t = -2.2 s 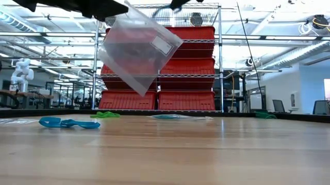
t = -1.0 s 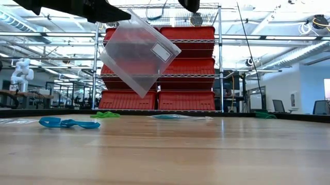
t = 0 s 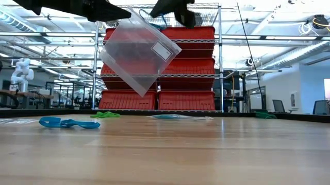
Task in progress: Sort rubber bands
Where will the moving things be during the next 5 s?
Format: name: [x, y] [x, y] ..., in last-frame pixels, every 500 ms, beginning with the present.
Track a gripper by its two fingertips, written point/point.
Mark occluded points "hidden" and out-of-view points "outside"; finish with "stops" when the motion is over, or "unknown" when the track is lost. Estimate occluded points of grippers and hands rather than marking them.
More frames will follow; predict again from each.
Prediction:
clear zip bag: [139, 51] [139, 51] [135, 52] [135, 53] [131, 52] [131, 51] [138, 53] [137, 53] [138, 54] stops
blue rubber band: [153, 18] [143, 16] [148, 23] [144, 21] [140, 23] [138, 24] [146, 23] [155, 23] [156, 26] [149, 29] [147, 32]
robot's right gripper: [152, 16]/[152, 16] [152, 19]/[152, 19] [154, 30]/[154, 30] [150, 27]/[150, 27] [146, 36]/[146, 36] [144, 28]/[144, 28] [156, 28]/[156, 28] [169, 20]/[169, 20] [170, 24]/[170, 24] [158, 28]/[158, 28] [146, 28]/[146, 28]

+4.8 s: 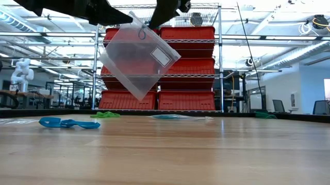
clear zip bag: [139, 56] [138, 56] [138, 55] [146, 53] [146, 45] [156, 53] [154, 56] [156, 58] [159, 58] [160, 53] [164, 47]
blue rubber band: [145, 31] [150, 34] [155, 36] [167, 36] [167, 23] [174, 41] [171, 55] [171, 58] [173, 57] [174, 51] [178, 47]
robot's left gripper: [132, 20]/[132, 20] [139, 21]/[139, 21] [140, 20]/[140, 20] [151, 20]/[151, 20] [152, 20]/[152, 20] [152, 21]/[152, 21] [152, 21]/[152, 21] [152, 24]/[152, 24] [152, 24]/[152, 24] [152, 19]/[152, 19] [154, 12]/[154, 12]
robot's right gripper: [150, 27]/[150, 27] [145, 44]/[146, 44] [149, 35]/[153, 40] [158, 35]/[162, 39] [153, 16]/[160, 26] [146, 14]/[154, 26] [150, 12]/[155, 22] [212, 32]/[213, 35] [210, 62]/[210, 62] [195, 48]/[198, 54] [194, 43]/[195, 44]

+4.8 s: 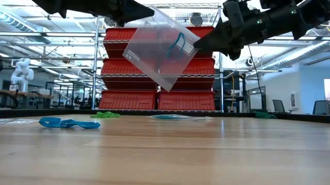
clear zip bag: [161, 49] [167, 45] [164, 36] [163, 39] [167, 45] [169, 44] [172, 42] [172, 43] [172, 44] [161, 53] [154, 60]
blue rubber band: [176, 46] [180, 50] [170, 50] [169, 59] [173, 67] [176, 65] [178, 64] [177, 64] [174, 65] [164, 75] [157, 82]
robot's left gripper: [153, 13]/[153, 13] [153, 14]/[153, 14] [152, 19]/[152, 17] [152, 22]/[152, 17] [151, 22]/[151, 18] [150, 23]/[150, 21] [152, 19]/[151, 19] [151, 22]/[151, 22] [151, 21]/[151, 21] [139, 31]/[139, 31] [138, 38]/[138, 38]
robot's right gripper: [194, 45]/[196, 49] [197, 31]/[197, 31] [195, 23]/[195, 23] [194, 23]/[194, 23] [195, 29]/[195, 29] [201, 27]/[201, 27] [201, 26]/[201, 26] [202, 27]/[202, 28] [217, 21]/[218, 27] [195, 34]/[195, 45] [113, 72]/[126, 77]

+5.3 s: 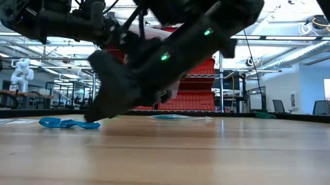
clear zip bag: [153, 61] [153, 64] [153, 64] [154, 62] [154, 61] [151, 62] [147, 63] [141, 62] [136, 62] stops
blue rubber band: [155, 83] [153, 85] [152, 85] [154, 83] [155, 82] [150, 83] [143, 83] [135, 81] [126, 80] stops
blue rubber band: [80, 124] [82, 123] [120, 71] [154, 29] [163, 25] [162, 32] [160, 38] [156, 40] [150, 40] [151, 42] [158, 47]
robot's left gripper: [138, 37]/[138, 37] [138, 40]/[138, 40] [138, 40]/[138, 40] [139, 38]/[139, 38] [139, 38]/[139, 38] [139, 38]/[139, 38] [139, 37]/[139, 37] [140, 36]/[140, 36] [141, 32]/[141, 32] stops
robot's right gripper: [90, 114]/[110, 112] [96, 129]/[98, 129] [120, 62]/[120, 62] [163, 12]/[163, 12] [165, 15]/[165, 15] [159, 30]/[159, 30] [155, 33]/[155, 33] [152, 40]/[153, 40] [145, 38]/[150, 40] [143, 39]/[149, 42] [148, 44]/[155, 47]

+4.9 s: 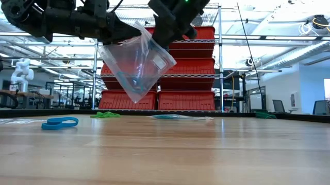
clear zip bag: [136, 62] [137, 63] [139, 64] [142, 66] [144, 68] [134, 62] [132, 63] stops
blue rubber band: [127, 82] [130, 83] [133, 84] [138, 87] [142, 90] [132, 84] [129, 84] stops
blue rubber band: [157, 47] [159, 48] [159, 53] [157, 65] [155, 77] [142, 74] stops
blue rubber band: [60, 123] [60, 123] [60, 123] [60, 123] [60, 123] [60, 123] [60, 123] [60, 123] [82, 87] [110, 42] [136, 23]
robot's left gripper: [141, 33]/[141, 33] [141, 34]/[141, 34] [141, 35]/[141, 35] [141, 35]/[141, 35] [140, 39]/[140, 39] [127, 34]/[127, 34] [127, 35]/[127, 35] [127, 35]/[127, 35] [126, 36]/[126, 36] [127, 35]/[127, 35] [127, 33]/[127, 33]
robot's right gripper: [150, 46]/[157, 48] [149, 44]/[158, 49] [156, 39]/[158, 40] [167, 29]/[167, 29] [150, 43]/[152, 46] [78, 86]/[91, 93] [77, 102]/[84, 104] [70, 114]/[80, 115] [71, 119]/[72, 119] [108, 38]/[108, 38] [143, 9]/[143, 9]

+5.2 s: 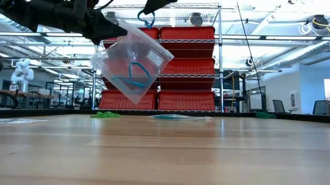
clear zip bag: [131, 62] [130, 62] [126, 61] [122, 61] [128, 62] [126, 62] [119, 60] [116, 60] [118, 60] stops
blue rubber band: [127, 84] [124, 83] [116, 82] [110, 80] [121, 84] [119, 84] [112, 82] [110, 82] [108, 82] stops
blue rubber band: [140, 75] [137, 74] [131, 74] [127, 75] [137, 75] [135, 76] [128, 74] [127, 74] stops
blue rubber band: [146, 18] [144, 28] [142, 36] [143, 59] [150, 115] [138, 121] [136, 123] [138, 89] [149, 38] [143, 33] [137, 37]
robot's left gripper: [127, 33]/[127, 33] [127, 32]/[127, 32] [127, 30]/[127, 30] [127, 31]/[127, 31] [127, 30]/[127, 30] [125, 32]/[125, 32] [118, 31]/[118, 31] [118, 31]/[118, 31] [117, 27]/[117, 27] [119, 26]/[119, 26] [120, 27]/[120, 27]
robot's right gripper: [147, 11]/[147, 11] [143, 23]/[143, 23] [140, 33]/[141, 33] [140, 31]/[142, 31] [150, 18]/[150, 18] [151, 60]/[154, 62] [137, 127]/[143, 123] [143, 91]/[143, 91] [158, 27]/[158, 27] [150, 33]/[150, 33] [135, 26]/[136, 26]

